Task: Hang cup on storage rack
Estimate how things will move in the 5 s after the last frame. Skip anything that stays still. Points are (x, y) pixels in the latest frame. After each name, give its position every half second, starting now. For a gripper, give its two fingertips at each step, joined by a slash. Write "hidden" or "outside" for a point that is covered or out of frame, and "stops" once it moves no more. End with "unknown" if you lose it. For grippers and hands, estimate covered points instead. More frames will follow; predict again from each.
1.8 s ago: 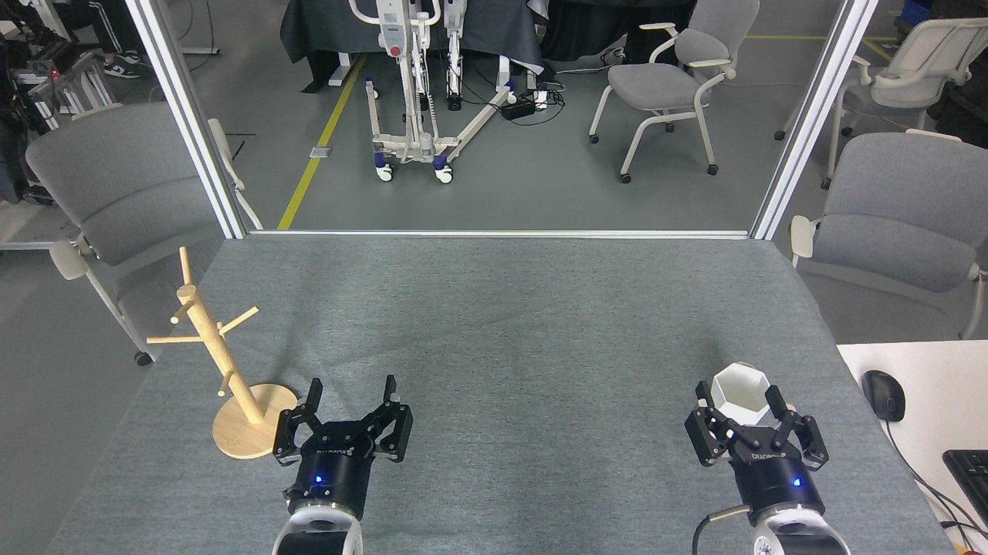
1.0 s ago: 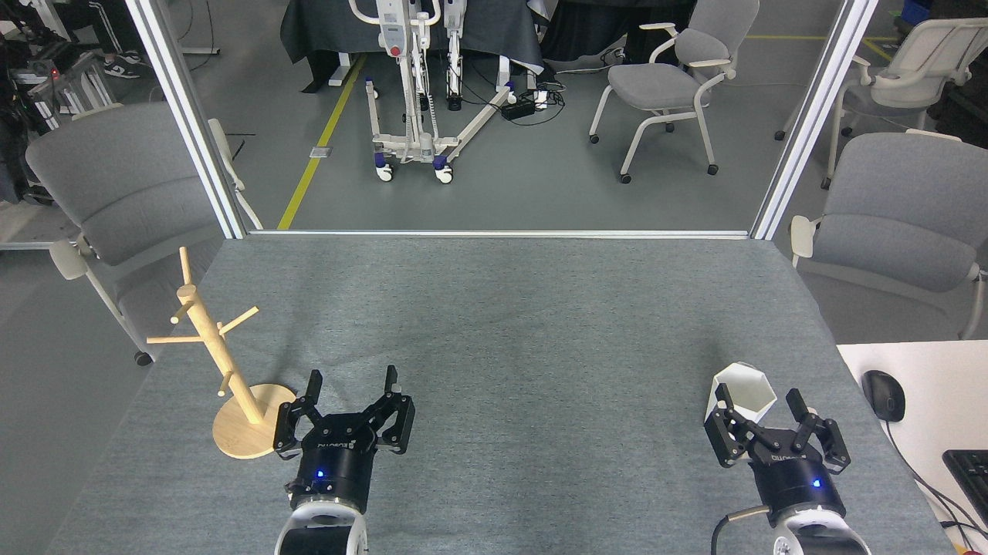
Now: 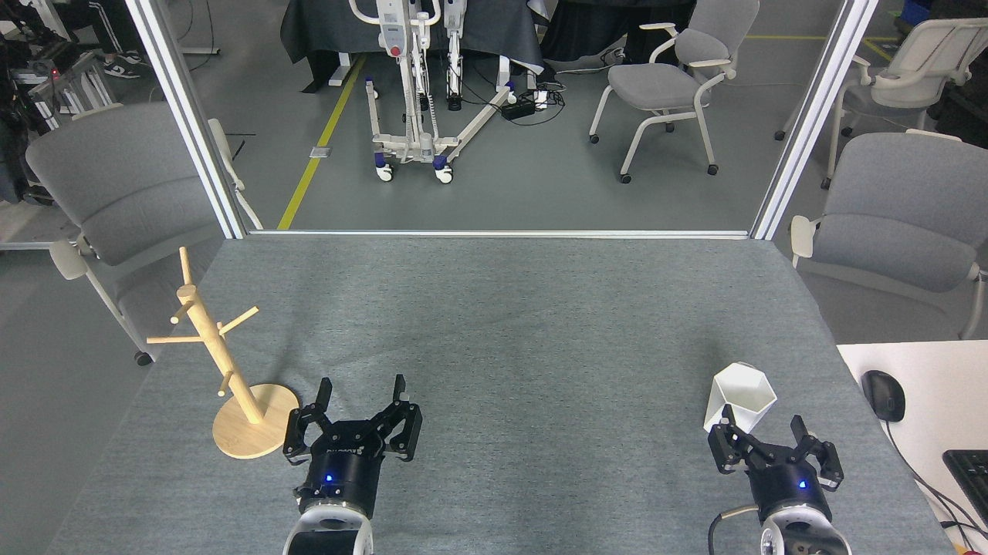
white hexagonal cup: (739, 398) (739, 398) (739, 398) (739, 398) (739, 398) (739, 398) (739, 398) (738, 394) (738, 372) (757, 299) (675, 304)
robot's left gripper: (333, 379)/(400, 376) (334, 374)/(400, 371) (336, 373)/(402, 370) (338, 378)/(404, 375) (340, 380)/(405, 377) (340, 380)/(405, 377) (339, 380)/(404, 377) (339, 381)/(404, 377) (338, 380)/(404, 377) (338, 377)/(404, 376) (437, 381)/(500, 413)
robot's right gripper: (795, 421)/(731, 412) (784, 408)/(721, 402) (782, 405)/(720, 399) (783, 402)/(721, 396) (775, 399)/(714, 393) (771, 396)/(711, 391) (775, 394)/(715, 388) (759, 384)/(720, 380) (750, 365)/(717, 364) (782, 280)/(749, 276) (706, 271)/(670, 261)

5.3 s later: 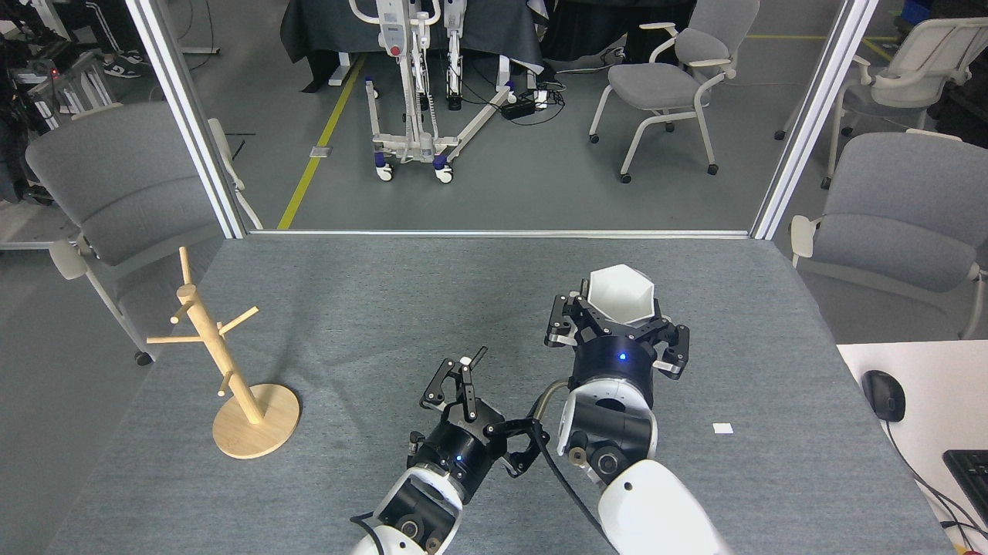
white hexagonal cup: (617, 307) (593, 313) (564, 331) (554, 339) (547, 344) (539, 367) (486, 421) (322, 460) (160, 459) (114, 394) (117, 368)
robot's left gripper: (492, 350)/(547, 392) (531, 334)/(582, 382) (547, 327)/(598, 373) (570, 346)/(570, 346) (566, 353)/(566, 353) (559, 396)/(559, 396) (518, 414)/(518, 414) (349, 463)/(349, 463) (171, 452)/(171, 452) (128, 384)/(128, 384) (127, 363)/(127, 363)
robot's right gripper: (640, 297)/(605, 289) (615, 303)/(580, 296) (579, 321)/(545, 316) (581, 341)/(520, 327) (577, 347)/(506, 332) (570, 322)/(498, 304) (673, 231)/(598, 213) (765, 353)/(697, 351) (763, 381)/(696, 381) (758, 387)/(692, 386) (759, 390)/(694, 389)

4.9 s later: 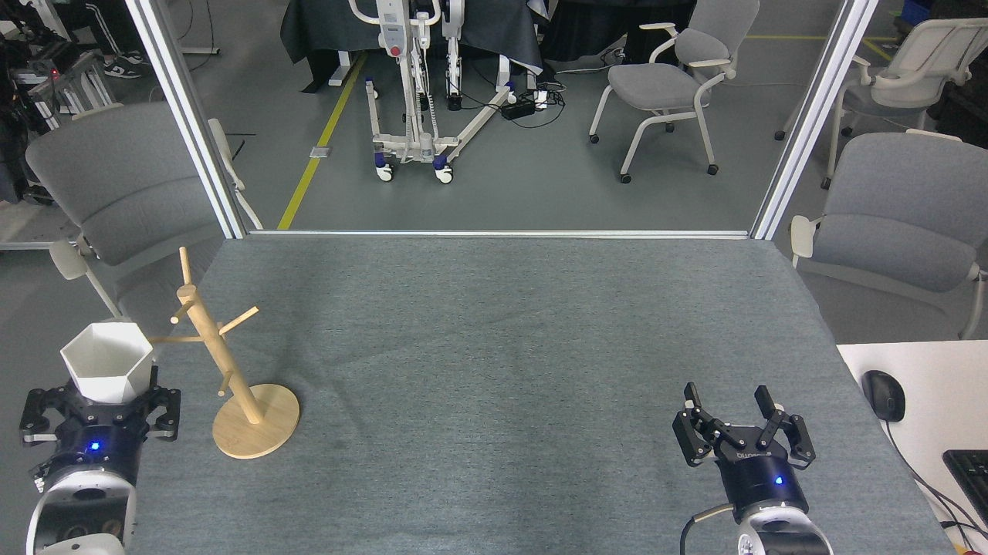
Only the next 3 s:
white hexagonal cup: (113, 368) (137, 365) (169, 371) (185, 384) (180, 388) (186, 382) (187, 382)
robot's left gripper: (125, 363)/(125, 363) (146, 362)/(146, 362) (165, 369)/(187, 372) (163, 394)/(233, 403) (226, 423)/(290, 429) (336, 366)/(398, 374) (365, 334)/(432, 342)

